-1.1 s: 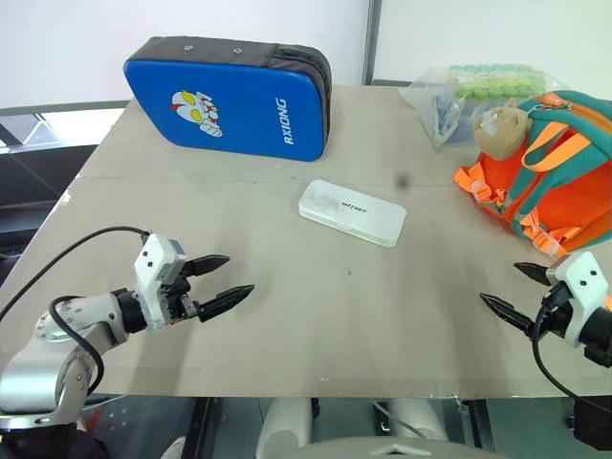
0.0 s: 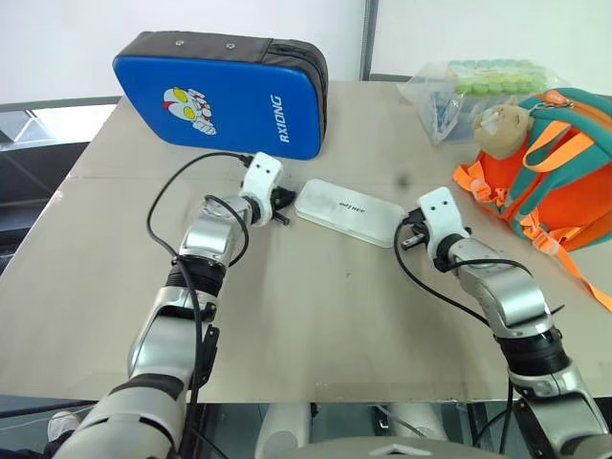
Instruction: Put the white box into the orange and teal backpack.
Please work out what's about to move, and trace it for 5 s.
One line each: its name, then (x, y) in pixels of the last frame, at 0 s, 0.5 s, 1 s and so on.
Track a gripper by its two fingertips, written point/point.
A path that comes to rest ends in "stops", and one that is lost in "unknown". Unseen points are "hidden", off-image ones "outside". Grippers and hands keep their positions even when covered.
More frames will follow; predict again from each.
white flat box: (350, 212) (342, 238) (332, 259) (323, 258) (323, 245) (326, 227) (338, 193) (283, 176) (218, 146) (196, 166) (287, 191)
orange and teal backpack: (553, 172) (553, 172) (553, 172) (553, 172) (553, 172) (553, 172) (553, 172) (504, 167) (381, 182) (384, 190) (407, 195)
beige plush zipper charm: (501, 132) (501, 132) (501, 132) (501, 132) (501, 132) (501, 132) (501, 132) (444, 122) (323, 166) (347, 207) (370, 211)
left gripper: (295, 194)/(295, 199) (277, 237)/(284, 242) (249, 266)/(271, 268) (281, 271)/(291, 262) (293, 254)/(299, 247) (304, 235)/(308, 228) (316, 203)/(319, 196) (271, 188)/(273, 180) (211, 161)/(211, 153) (175, 182)/(178, 178) (268, 201)/(275, 211)
right gripper: (403, 219)/(400, 224) (397, 234)/(393, 239) (391, 243)/(388, 249) (394, 240)/(387, 246) (451, 216)/(424, 228) (501, 190)/(461, 207) (524, 163)/(497, 172) (462, 143)/(454, 147) (374, 170)/(368, 174) (382, 197)/(377, 201) (393, 207)/(388, 212)

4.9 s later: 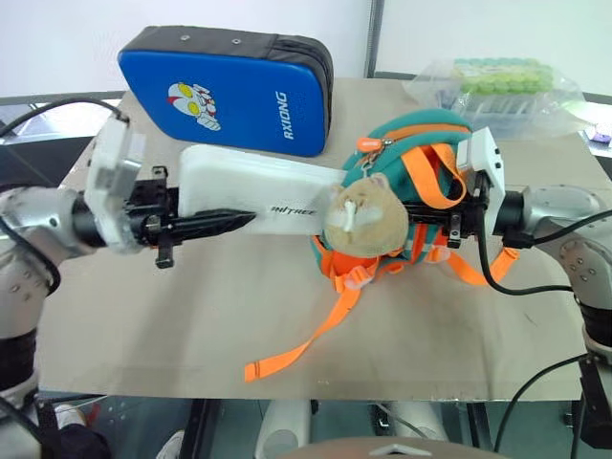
white flat box: (270, 195) (357, 174) (349, 187) hidden hidden hidden hidden hidden hidden hidden hidden
orange and teal backpack: (398, 193) (446, 201) (448, 218) (438, 214) (416, 200) (415, 192) (418, 191) (410, 180) (411, 170) (407, 171) (387, 163)
beige plush zipper charm: (365, 218) (389, 185) (385, 222) (358, 226) (360, 186) (368, 167) (359, 161) (327, 162) (308, 212) (295, 207) (306, 209)
left gripper: (251, 206)/(257, 215) (340, 183)/(346, 194) (329, 194)/(335, 203) (383, 203)/(387, 213) (374, 176)/(379, 202) (341, 154)/(357, 171) (350, 168)/(359, 165) (323, 176)/(328, 167) (305, 220)/(311, 216) (280, 211)/(299, 226) (259, 246)/(286, 270)
right gripper: (392, 206)/(387, 210) (398, 214)/(392, 220) (405, 244)/(399, 249) (396, 241)/(390, 246) (401, 205)/(395, 209) (405, 186)/(399, 190) (402, 174)/(396, 178) (423, 153)/(417, 157) (447, 142)/(440, 147) (456, 186)/(414, 212) (483, 233)/(454, 274)

